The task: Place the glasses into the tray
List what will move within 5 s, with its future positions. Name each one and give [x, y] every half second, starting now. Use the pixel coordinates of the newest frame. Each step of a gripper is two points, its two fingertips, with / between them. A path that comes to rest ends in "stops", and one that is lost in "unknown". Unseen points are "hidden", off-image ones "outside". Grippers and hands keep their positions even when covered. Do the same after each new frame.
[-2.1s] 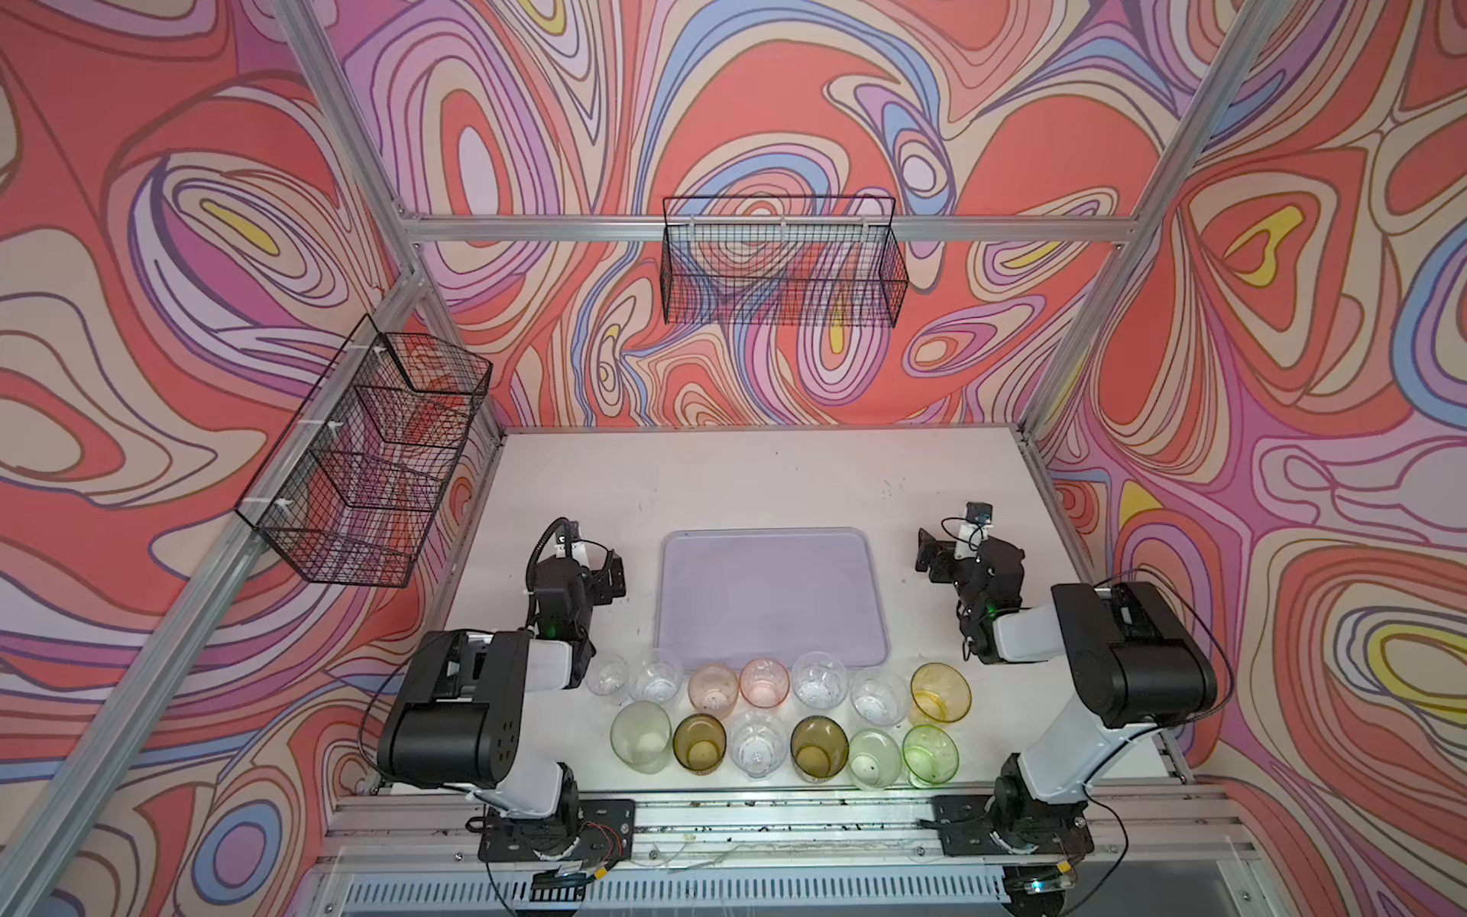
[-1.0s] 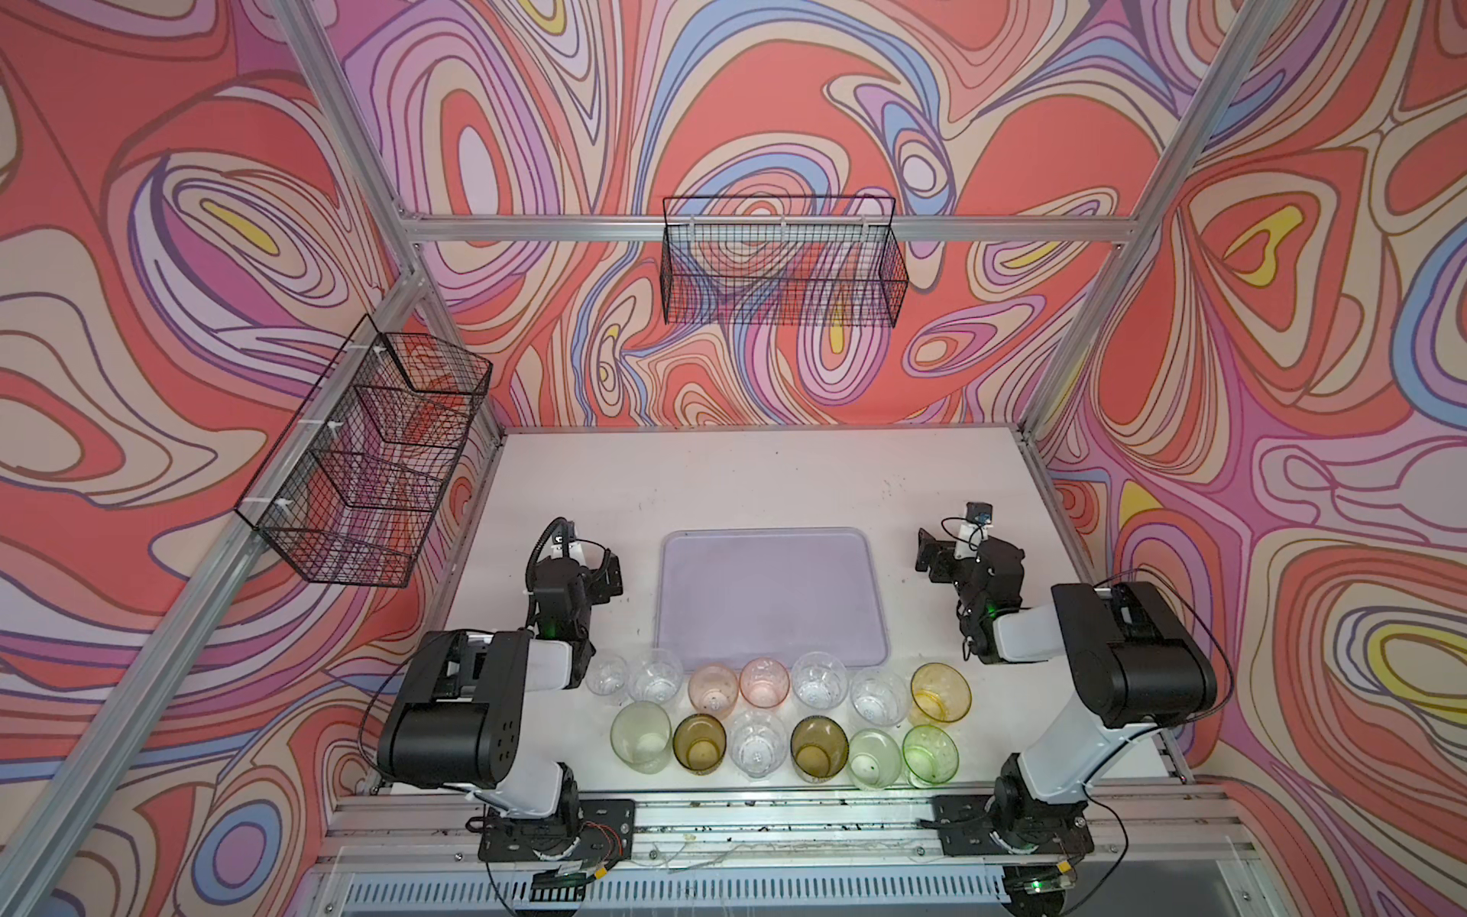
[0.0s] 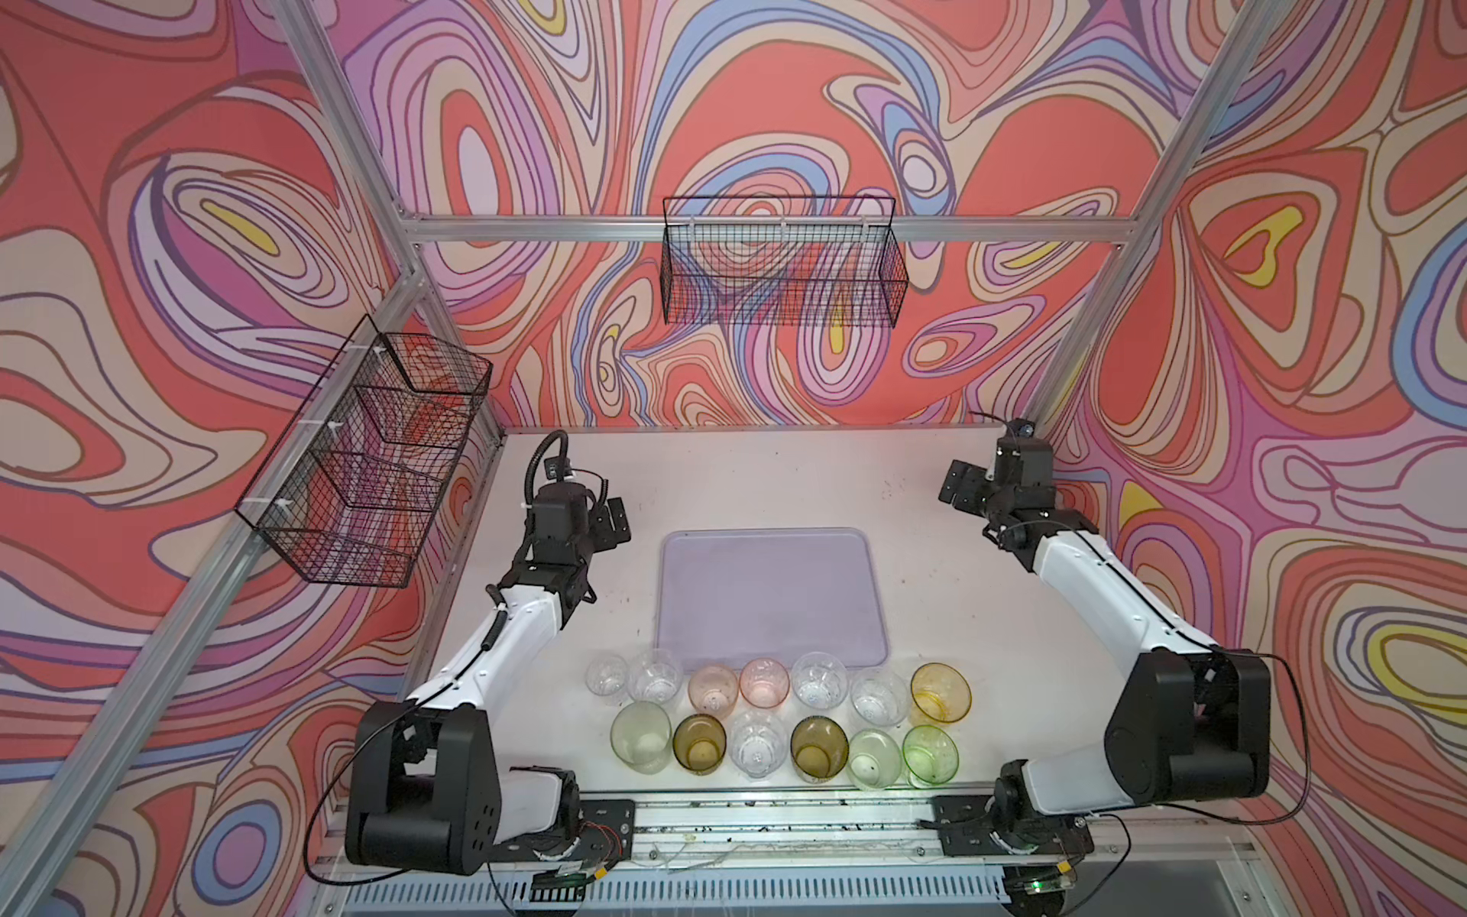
amber glass: [940, 692] [940, 692] [940, 692] [940, 692] [940, 692] [939, 691] [938, 689] [938, 688] [940, 668] [934, 624] [925, 581]
robot's left gripper: [559, 517]/[615, 505] [606, 503]/[662, 496] [626, 509]/[680, 509] stops
robot's right gripper: [947, 474]/[1002, 490] [944, 535]/[999, 551] [952, 611]/[1009, 630] [950, 665]/[1006, 689] [944, 691]/[990, 715] [946, 699]/[976, 717] [949, 699]/[967, 710] [956, 702]/[960, 704] [964, 695]/[965, 696] [964, 635]/[964, 635] [954, 593]/[954, 593]

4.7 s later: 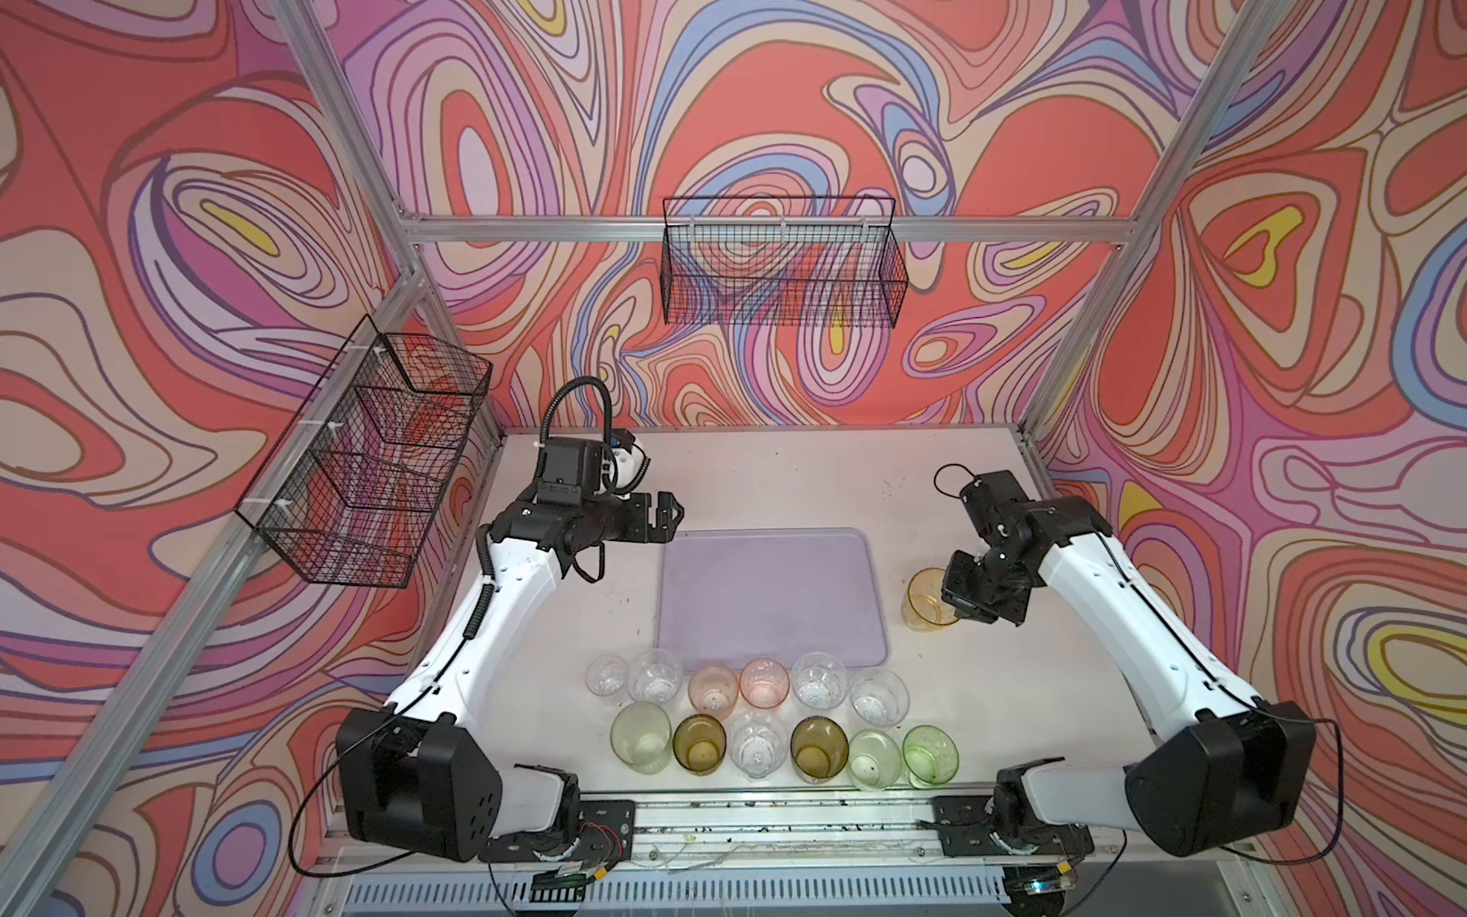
amber glass: [931, 601] [921, 569] [898, 547] [876, 530] [861, 521] [856, 520] stops
robot's right gripper: [959, 613]/[959, 613] [948, 578]/[949, 578] [921, 550]/[921, 550] [901, 535]/[901, 535] [886, 522]/[886, 522] [878, 525]/[878, 525] [877, 531]/[877, 531] [874, 528]/[878, 529] [863, 516]/[882, 519] [868, 491]/[889, 495] [881, 502]/[903, 505]

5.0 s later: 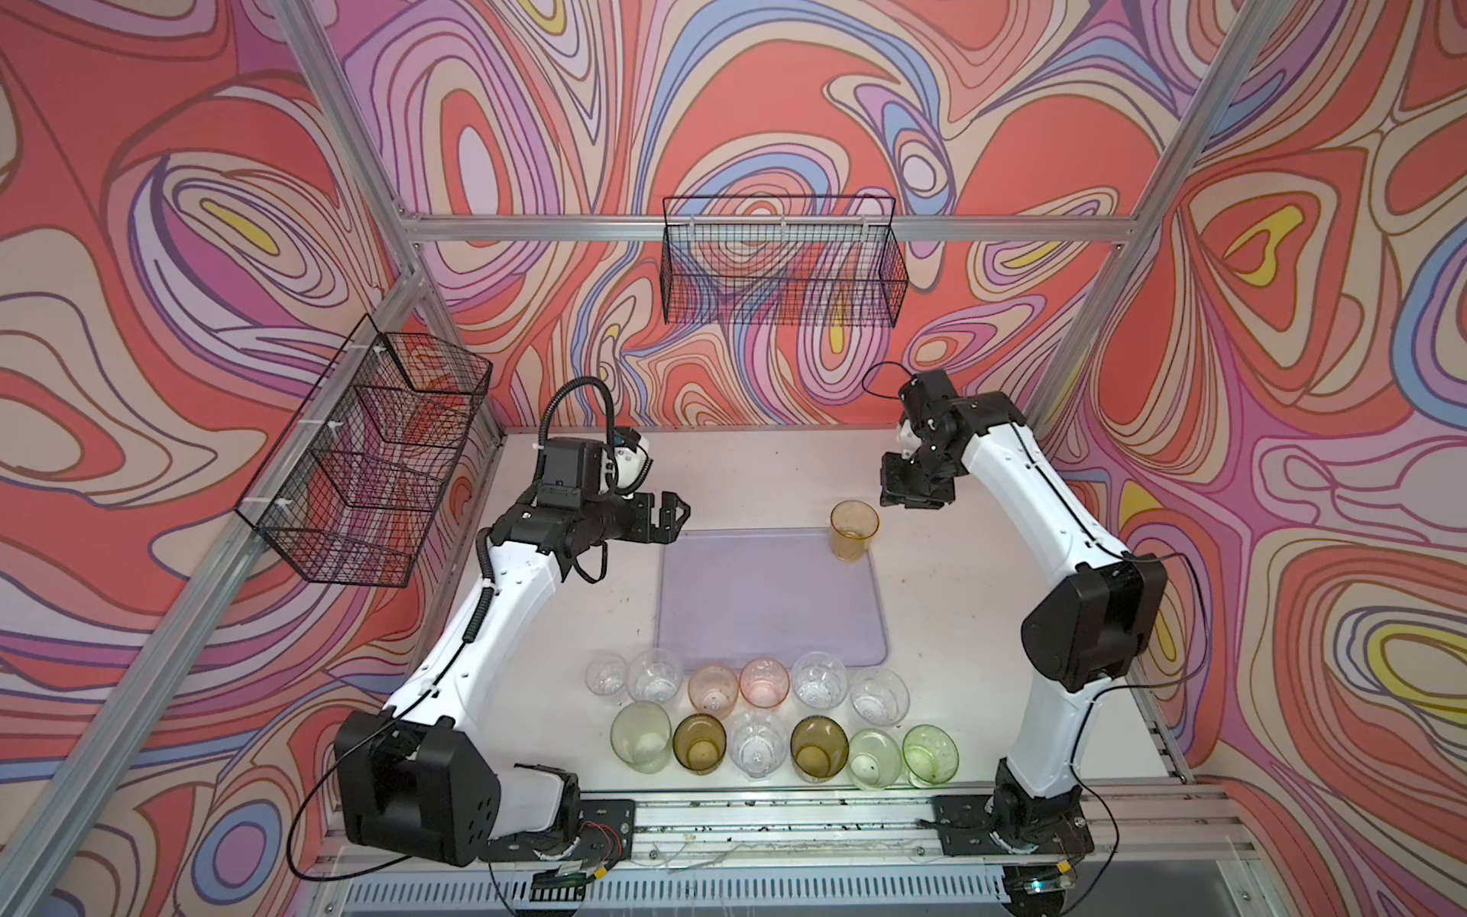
robot's right gripper: [881, 502]/[903, 505] [884, 534]/[907, 535] [912, 582]/[940, 584] [917, 616]/[948, 620] [913, 659]/[946, 662] [897, 674]/[928, 677] [894, 685]/[921, 689] [895, 684]/[911, 686] [898, 691]/[908, 692] stops

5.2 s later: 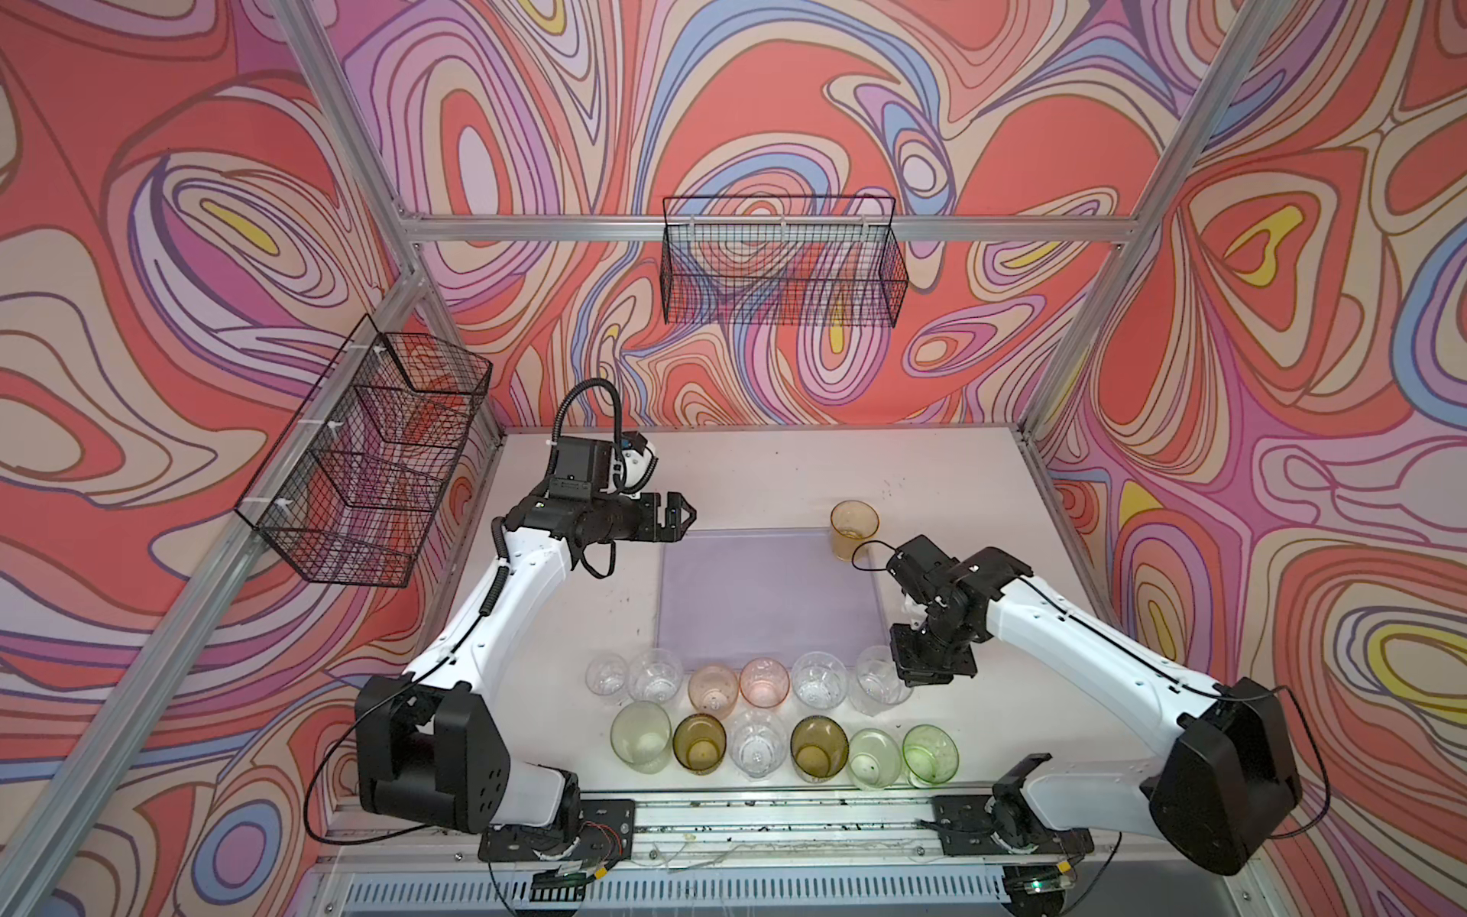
clear glass: [883, 676] [887, 660] [892, 637] [875, 605] [869, 589] [862, 585] stops
robot's right gripper: [908, 682]/[909, 682] [915, 664]/[916, 664] [919, 639]/[920, 639] [900, 603]/[900, 603] [896, 590]/[896, 590] [889, 585]/[889, 585] [886, 580]/[886, 580] [887, 580]/[888, 580] [886, 575]/[886, 575] stops

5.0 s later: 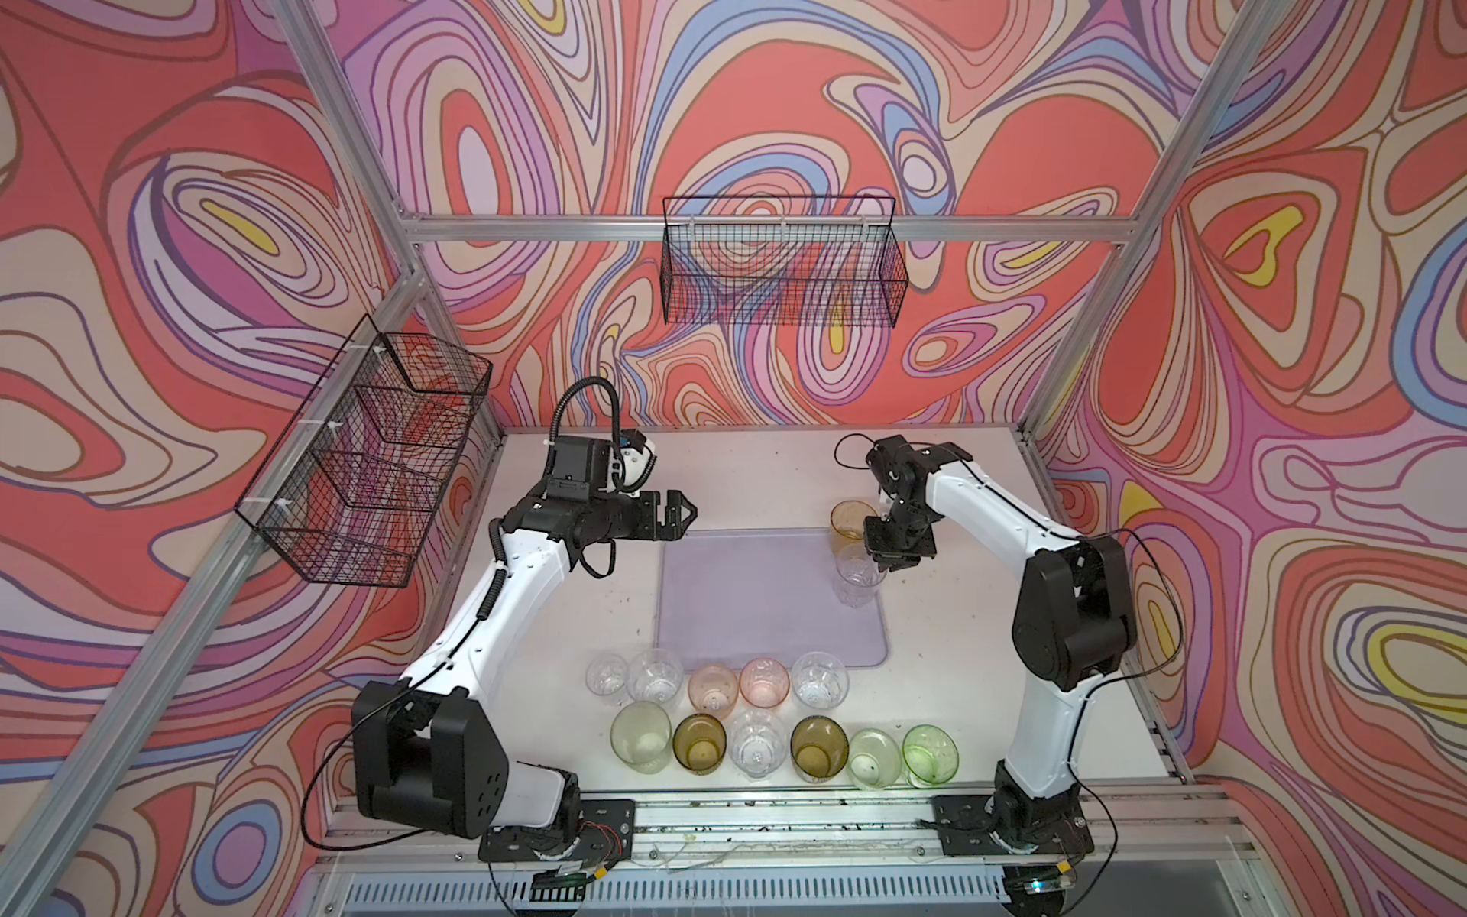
robot's right gripper: [880, 568]/[888, 569] [888, 558]/[898, 558] [907, 565]/[918, 566] [894, 601]/[909, 602] [875, 622]/[895, 622] [858, 639]/[878, 639] [842, 659]/[862, 657] [838, 671]/[855, 669] [838, 674]/[849, 673] [840, 675]/[847, 675] [849, 675]/[850, 675]

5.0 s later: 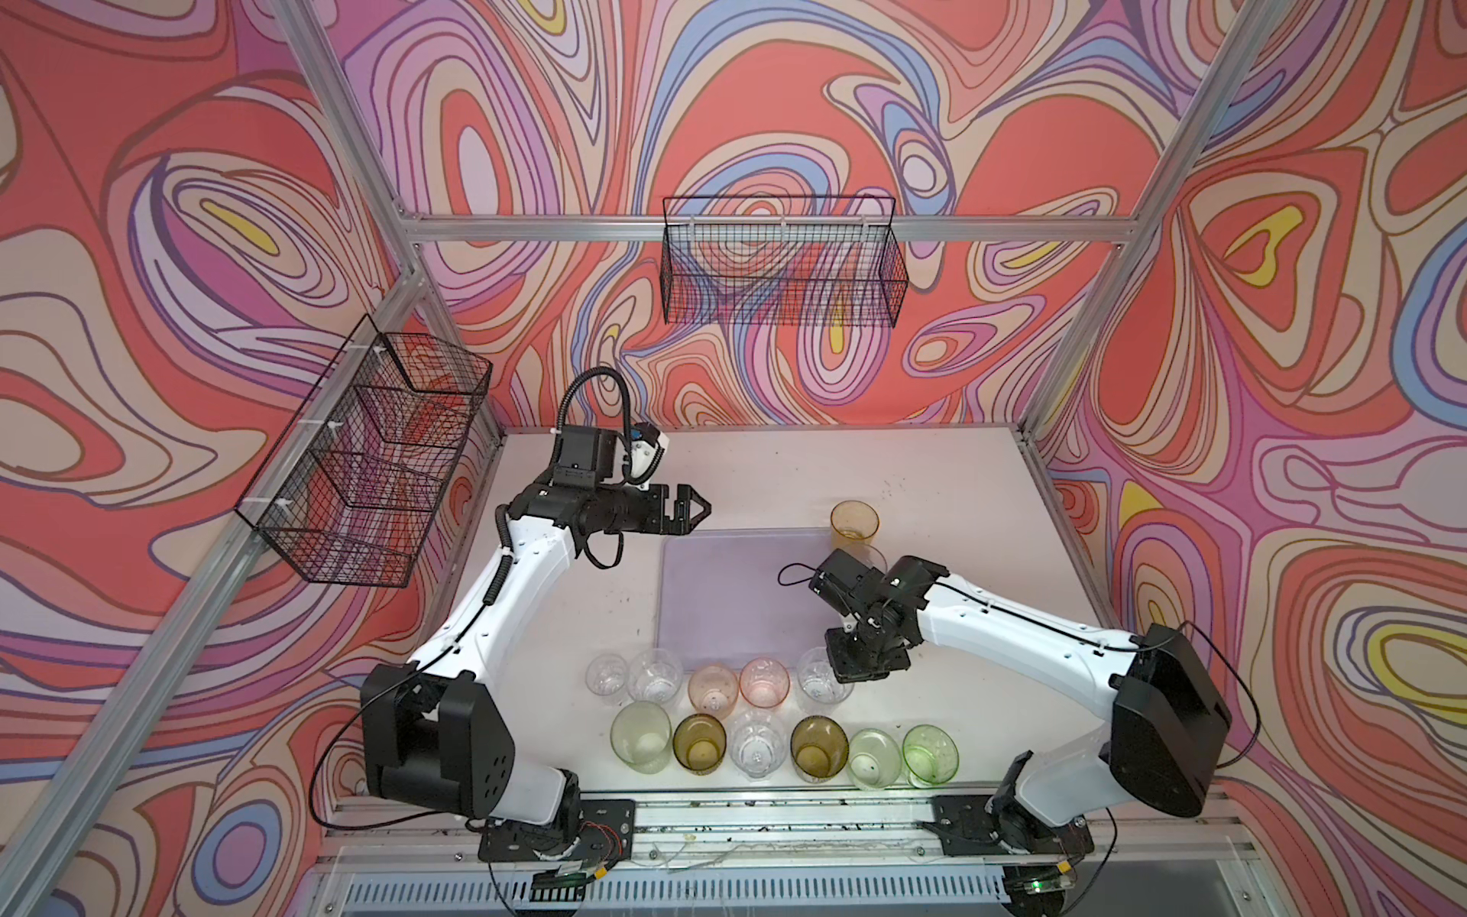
clear glass: [823, 676] [828, 669] [834, 656] [855, 642] [864, 637] stops
robot's right gripper: [849, 675]/[850, 675] [853, 669]/[853, 669] [859, 652]/[860, 652] [876, 637]/[876, 637] [893, 630]/[894, 630] [894, 631]/[894, 631] [895, 628]/[896, 628] [895, 630]/[896, 630] [893, 630]/[897, 630] [888, 628]/[898, 629] [889, 612]/[903, 614]

